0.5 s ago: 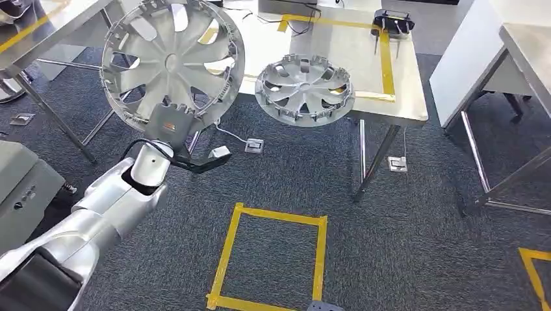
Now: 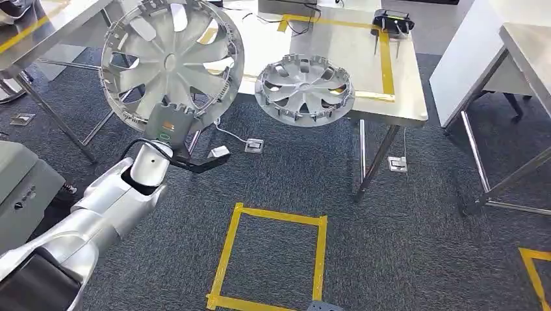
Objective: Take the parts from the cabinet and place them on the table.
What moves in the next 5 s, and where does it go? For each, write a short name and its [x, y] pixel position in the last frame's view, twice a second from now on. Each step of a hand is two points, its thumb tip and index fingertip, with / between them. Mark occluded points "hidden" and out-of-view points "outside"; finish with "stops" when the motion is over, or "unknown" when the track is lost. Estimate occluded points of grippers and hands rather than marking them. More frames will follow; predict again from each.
silver wheel cover: [171, 64] [174, 66] [176, 68] [177, 71] [177, 76] [170, 83] [175, 84] [176, 86] [183, 87] stops
left robot hand: [196, 110]/[191, 107] [198, 111]/[193, 108] [200, 113]/[195, 109] [201, 115]/[196, 111] [199, 118]/[194, 115] [193, 121]/[187, 119] [196, 123]/[190, 121] [198, 124]/[192, 122] [203, 124]/[197, 122] [205, 127]/[198, 124] [206, 129]/[198, 126]

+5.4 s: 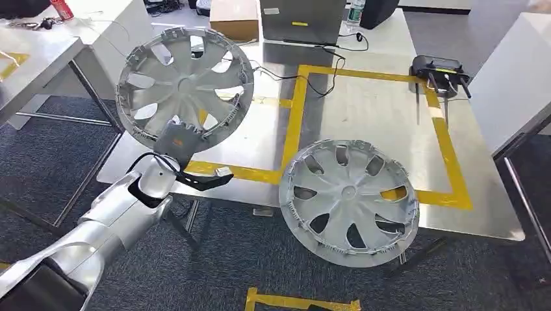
silver wheel cover: [185, 89] [189, 109] [194, 131] [193, 132] [181, 130] [182, 116] [187, 100] [186, 87] [188, 74] [189, 62] [191, 50]
left robot hand: [207, 131]/[199, 127] [205, 140]/[195, 125] [200, 168]/[195, 115] [196, 169]/[194, 121] [204, 167]/[198, 123] [217, 164]/[208, 120] [222, 162]/[212, 121] [224, 162]/[209, 125] outside outside outside

